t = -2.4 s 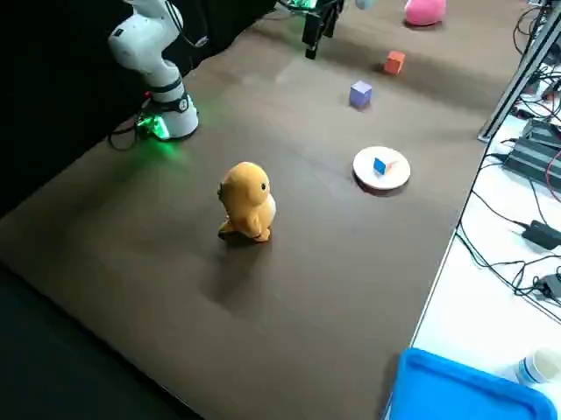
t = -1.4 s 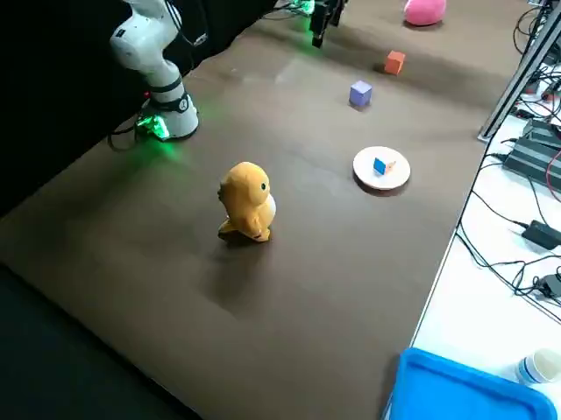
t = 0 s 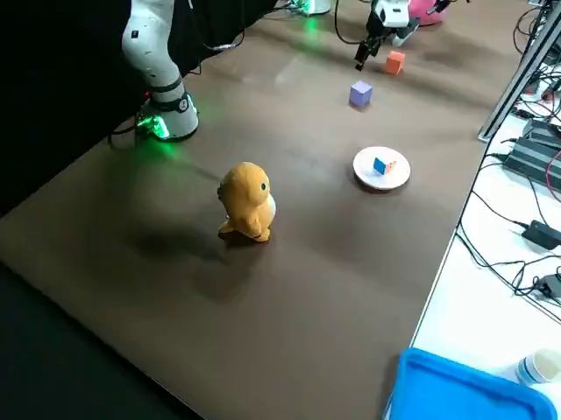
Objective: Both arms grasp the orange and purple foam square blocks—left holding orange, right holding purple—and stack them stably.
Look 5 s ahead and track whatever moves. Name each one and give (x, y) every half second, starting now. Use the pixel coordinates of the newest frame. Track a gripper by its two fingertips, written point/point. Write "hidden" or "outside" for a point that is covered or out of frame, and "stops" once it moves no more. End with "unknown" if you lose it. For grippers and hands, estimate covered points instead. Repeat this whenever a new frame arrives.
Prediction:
left gripper: (359, 70)/(374, 55) (356, 72)/(376, 63) (355, 73)/(378, 69) (356, 71)/(381, 72) (358, 70)/(383, 76) (357, 75)/(381, 83) (356, 79)/(379, 89) (353, 81)/(374, 92) (349, 83)/(369, 95) (352, 85)/(369, 95) (355, 86)/(370, 95)
right gripper: (428, 13)/(422, 3) (429, 21)/(416, 11) (427, 30)/(410, 20) (422, 40)/(404, 28) (416, 50)/(397, 37) (414, 53)/(394, 41) (412, 56)/(391, 45) (409, 60)/(389, 48) (406, 63)/(387, 52) (403, 66)/(386, 55) (401, 69)/(386, 59)

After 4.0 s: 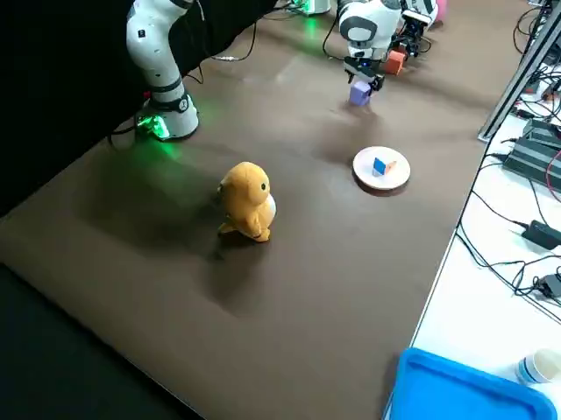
purple foam block: (360, 93) (361, 92) (362, 91) (365, 87) (367, 79) (370, 72) (370, 68) (369, 66) (369, 67) stops
orange foam block: (394, 62) (394, 63) (393, 64) (387, 69) (378, 76) (369, 83) (366, 86) stops
left gripper: (349, 83)/(369, 95) (352, 85)/(369, 95) (355, 86)/(370, 95) (358, 82)/(372, 91) (361, 74)/(375, 83) (363, 66)/(378, 76) (363, 63)/(379, 72) (362, 61)/(378, 70) (362, 61)/(377, 70) (361, 63)/(376, 72) (360, 65)/(375, 74)
right gripper: (406, 63)/(387, 52) (403, 66)/(386, 55) (401, 69)/(386, 59) (394, 74)/(380, 65) (385, 82)/(371, 72) (376, 89)/(362, 79) (372, 92)/(358, 82) stops

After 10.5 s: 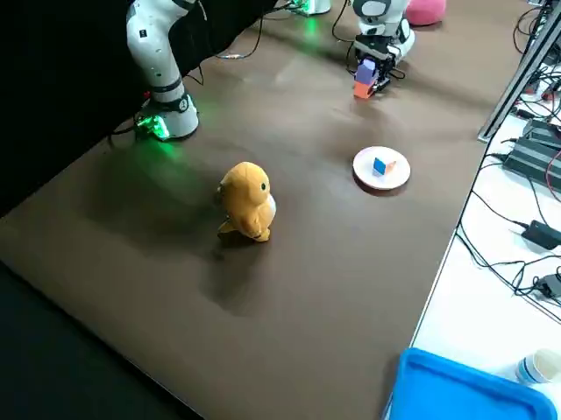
left gripper: (359, 66)/(374, 75) (356, 66)/(377, 77) (353, 66)/(380, 79) (352, 66)/(380, 80) (352, 66)/(380, 80) (352, 66)/(380, 80) (352, 65)/(381, 79) (354, 64)/(383, 78) (356, 62)/(385, 76) (361, 57)/(391, 70) (366, 53)/(396, 65)
right gripper: (370, 93)/(357, 82) (370, 93)/(357, 82) (370, 93)/(357, 82) (372, 94)/(356, 81) (373, 95)/(355, 80) (374, 96)/(354, 79) (375, 96)/(354, 78) (377, 97)/(355, 78) (379, 96)/(357, 78) (383, 93)/(361, 75) (387, 90)/(365, 73)

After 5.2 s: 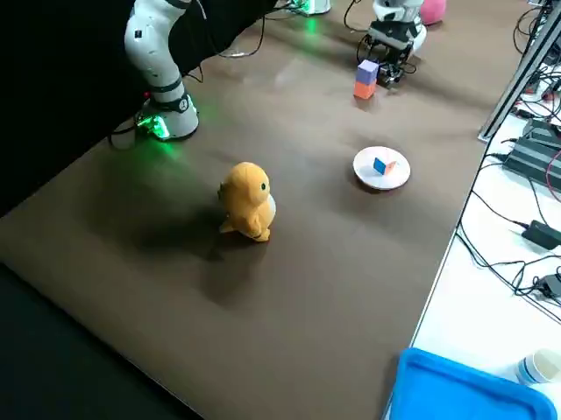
left gripper: (368, 51)/(398, 63) (363, 56)/(391, 60) (357, 62)/(385, 58) (346, 64)/(373, 53) (324, 61)/(349, 44) (307, 58)/(331, 37) (299, 55)/(324, 35) (293, 52)/(319, 34) stops
right gripper: (388, 88)/(366, 72) (400, 77)/(379, 62) (413, 65)/(391, 52) (421, 53)/(400, 40) (421, 42)/(404, 25) (423, 29)/(409, 13) (430, 15)/(415, 6) (435, 3)/(421, 0) outside outside outside

